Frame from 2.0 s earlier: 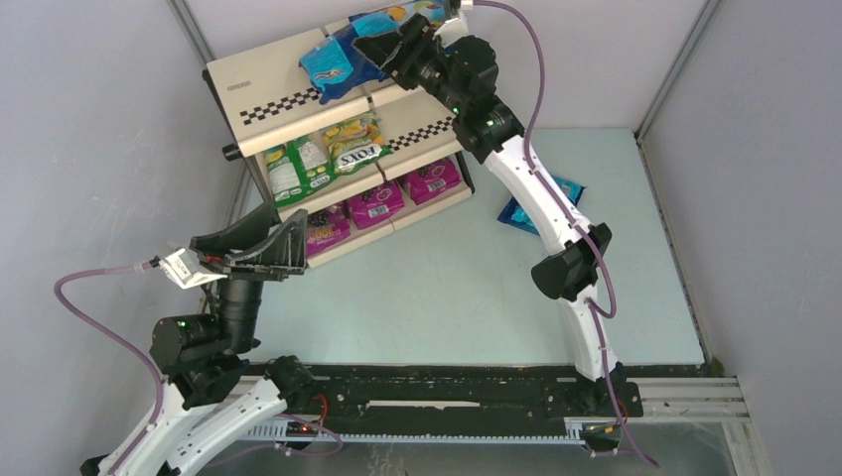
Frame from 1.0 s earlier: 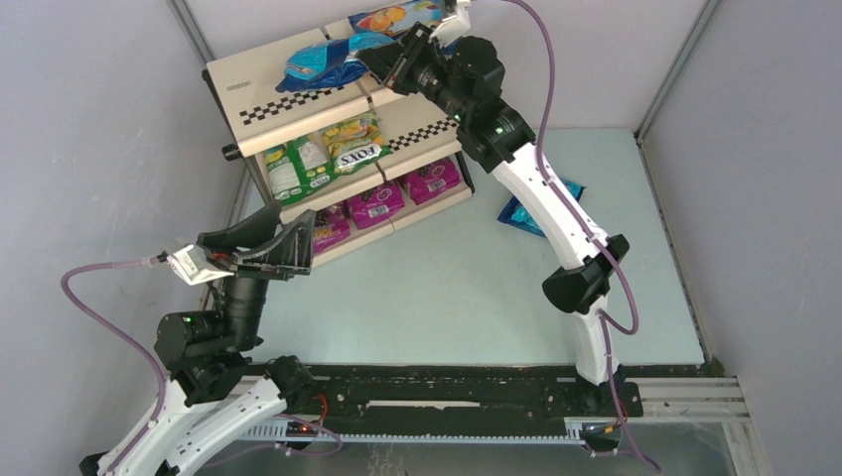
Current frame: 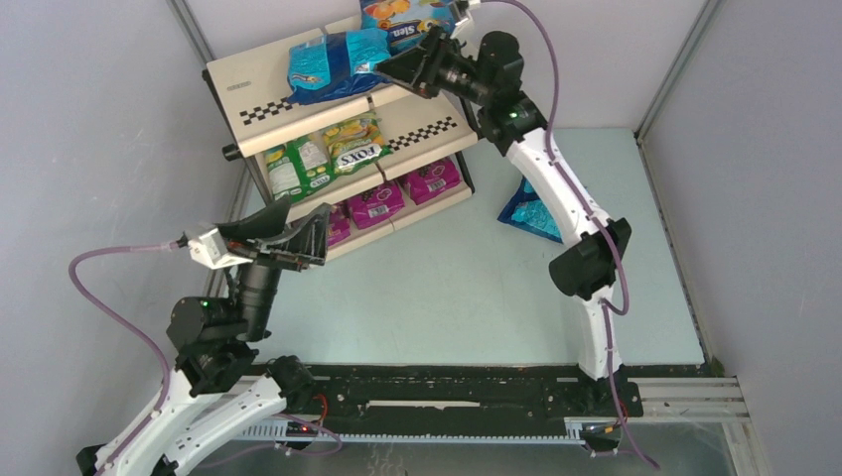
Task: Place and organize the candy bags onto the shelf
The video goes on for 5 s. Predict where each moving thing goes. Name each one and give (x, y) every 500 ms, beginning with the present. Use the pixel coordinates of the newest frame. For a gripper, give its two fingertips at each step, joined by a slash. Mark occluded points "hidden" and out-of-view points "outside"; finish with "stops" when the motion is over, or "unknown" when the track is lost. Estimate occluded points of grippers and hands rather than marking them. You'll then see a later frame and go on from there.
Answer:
blue candy bag with dark stripe: (339, 67) (339, 67) (339, 67) (339, 67) (339, 67) (341, 67) (342, 67) (342, 67) (339, 70) (320, 78) (332, 61)
blue Slendy candy bag: (409, 22) (409, 24) (409, 24) (409, 24) (410, 25) (421, 31) (426, 33) stops
robot's left gripper: (291, 194)/(328, 201) (247, 149)/(293, 149) (265, 86)/(321, 81) (320, 59)/(374, 63) (334, 60)/(386, 65) (333, 61)/(380, 60) (291, 39)/(345, 34) (236, 72)/(282, 51) (289, 92)/(310, 83) (269, 109)/(269, 109) (304, 82)/(304, 82)
robot's right gripper: (379, 66)/(386, 72) (456, 63)/(472, 73) (454, 53)/(472, 66) (453, 35)/(469, 45) (447, 42)/(452, 44) (466, 37)/(466, 37) (479, 42)/(479, 42) (489, 58)/(494, 71) (515, 105)/(521, 113) (529, 130)/(537, 137) (532, 153)/(542, 161)

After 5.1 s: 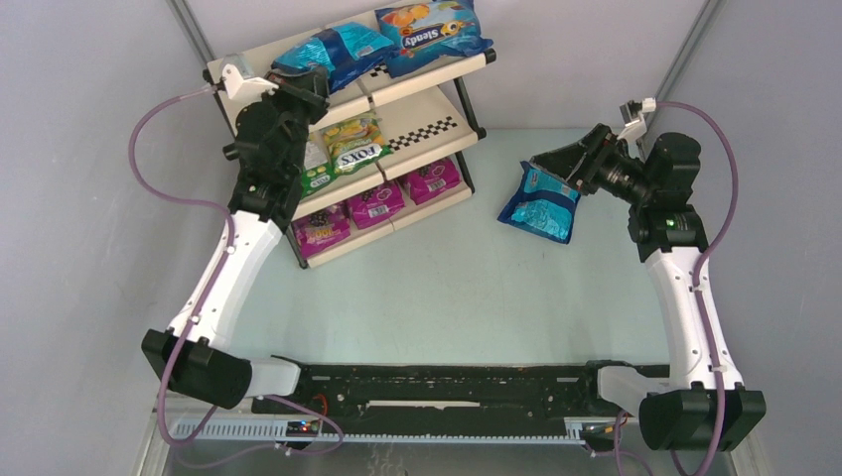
blue candy bag with dark stripe: (541, 202) (541, 202) (541, 202) (541, 202) (541, 202) (540, 202) (515, 214) (462, 243) (457, 250) stops
robot's left gripper: (322, 69)/(322, 69) (342, 70)/(344, 69) (286, 90)/(313, 74) (327, 131)/(357, 135) (447, 219)/(470, 249) (430, 213)/(459, 249) (428, 210)/(458, 246) (428, 210)/(458, 246) (425, 208)/(456, 242) stops
robot's right gripper: (534, 158)/(544, 165) (533, 166)/(543, 173) (532, 187)/(545, 195) (535, 224)/(552, 234) (561, 227)/(579, 250) (569, 220)/(576, 234) (537, 233)/(537, 233) (451, 284)/(459, 287) (469, 253)/(493, 262) (498, 252)/(516, 268) (473, 265)/(482, 271)

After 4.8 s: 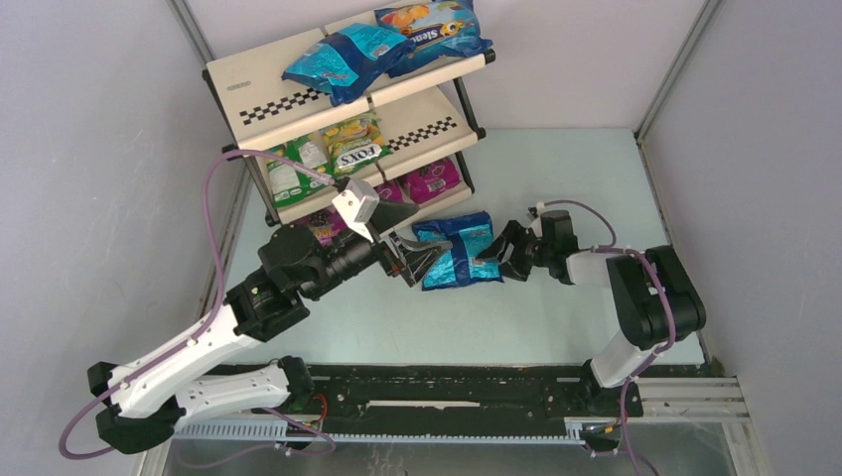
blue candy bag with dark stripe: (458, 250) (453, 249) (469, 255) (516, 254) (498, 236) (457, 271) (453, 273) (470, 267) (469, 252) (390, 205) (243, 91)
robot's left gripper: (418, 207)/(449, 240) (423, 208)/(454, 240) (436, 217)/(466, 246) (460, 260)/(487, 273) (445, 281)/(457, 261) (462, 281)/(452, 246) (476, 282)/(459, 249) (469, 267)/(458, 249) (459, 244)/(455, 234) (405, 216)/(413, 221) (243, 85)/(261, 84)
robot's right gripper: (477, 257)/(492, 269) (478, 263)/(479, 263) (487, 265)/(487, 265) (518, 261)/(518, 261) (496, 237)/(496, 237) (460, 249)/(460, 249) (467, 239)/(467, 239) (491, 254)/(491, 254) (501, 267)/(502, 264) (519, 270)/(527, 264) (522, 283)/(532, 277)

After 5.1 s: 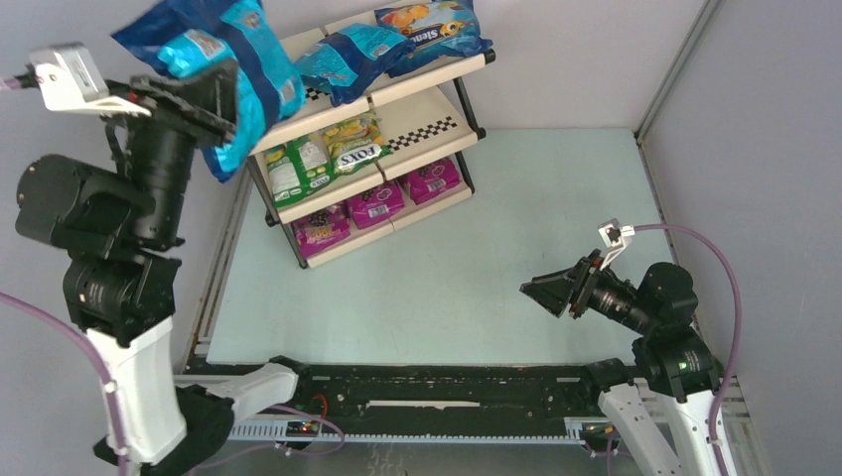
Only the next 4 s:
blue candy bag with dark stripe: (346, 62) (348, 61) (350, 56) (348, 50) (346, 50) (346, 50) (346, 50) (347, 48) (350, 44)
blue candy bag with dark stripe: (218, 71) (245, 82) (248, 72) (249, 68) (250, 80) (246, 80) (245, 86) (249, 82) (255, 76)
robot's left gripper: (217, 59)/(235, 56) (236, 77)/(240, 65) (231, 56)/(233, 43) (228, 63)/(233, 48) (205, 102)/(223, 71) (225, 91)/(228, 87) (217, 99)/(220, 93) (235, 78)/(238, 72) (184, 106)/(211, 73)

